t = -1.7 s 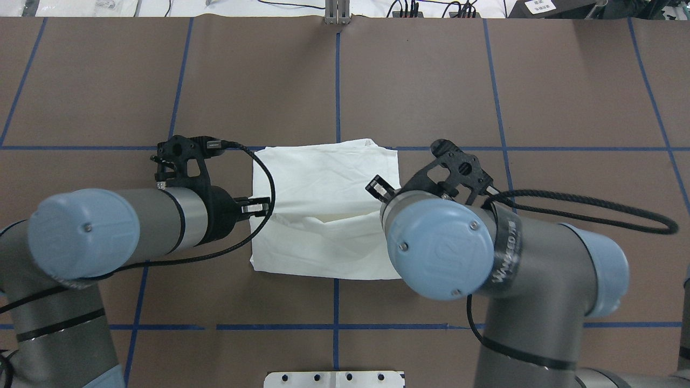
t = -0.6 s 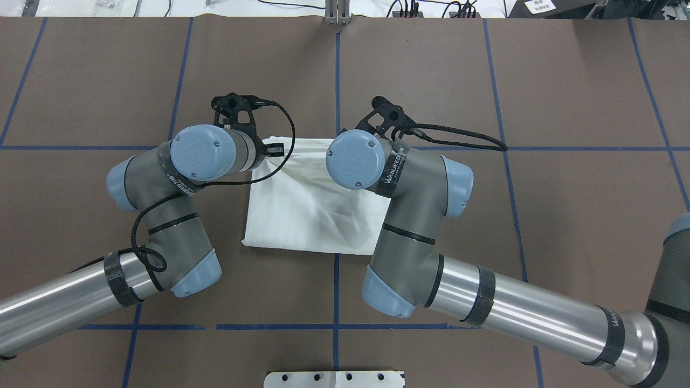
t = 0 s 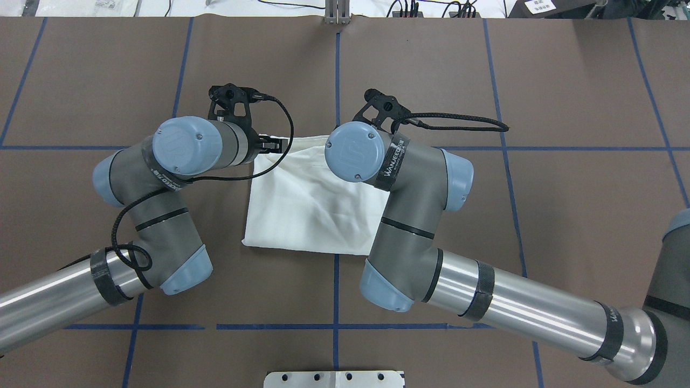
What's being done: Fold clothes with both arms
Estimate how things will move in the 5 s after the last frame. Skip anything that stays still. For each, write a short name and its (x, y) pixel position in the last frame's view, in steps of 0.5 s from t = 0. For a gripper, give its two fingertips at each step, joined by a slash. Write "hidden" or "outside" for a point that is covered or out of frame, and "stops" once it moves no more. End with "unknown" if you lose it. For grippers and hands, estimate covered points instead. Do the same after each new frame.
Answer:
white cloth garment: (331, 196) (331, 196) (330, 196) (329, 196) (329, 196) (329, 196) (330, 195) (335, 189) (340, 183) stops
robot's left gripper: (249, 142)/(279, 145) (233, 148)/(271, 154) (225, 148)/(261, 159) (220, 149)/(255, 162) (219, 150)/(253, 162) (218, 150)/(253, 162) (217, 151)/(252, 162) (214, 152)/(249, 164) (215, 152)/(250, 164) (228, 143)/(264, 152) (246, 140)/(282, 145)
robot's right gripper: (360, 146)/(371, 152) (350, 139)/(384, 158) (341, 129)/(377, 145) (342, 130)/(373, 144) (352, 136)/(374, 145) (362, 139)/(376, 145) (364, 137)/(364, 138) (387, 127)/(387, 128) (389, 124)/(395, 127) (381, 108)/(414, 116) (399, 108)/(438, 114)

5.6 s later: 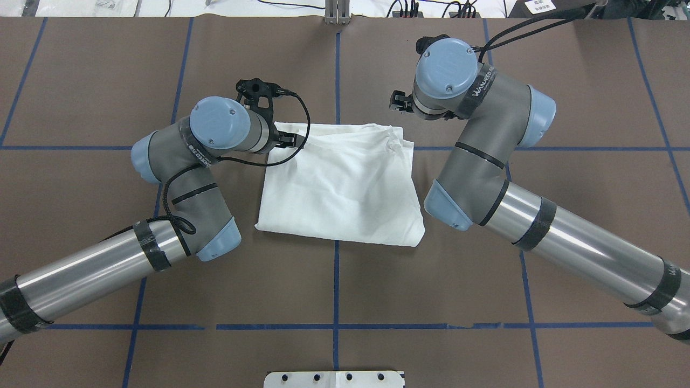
robot's left gripper: (260, 138)/(296, 143) (261, 121)/(297, 124) (247, 102)/(284, 105) (207, 109)/(249, 118) (85, 101)/(131, 123) outside outside outside outside outside outside
robot's right gripper: (404, 110)/(444, 116) (405, 112)/(445, 117) (404, 113)/(444, 118) (437, 116)/(478, 120) (569, 109)/(614, 103) outside outside outside stops

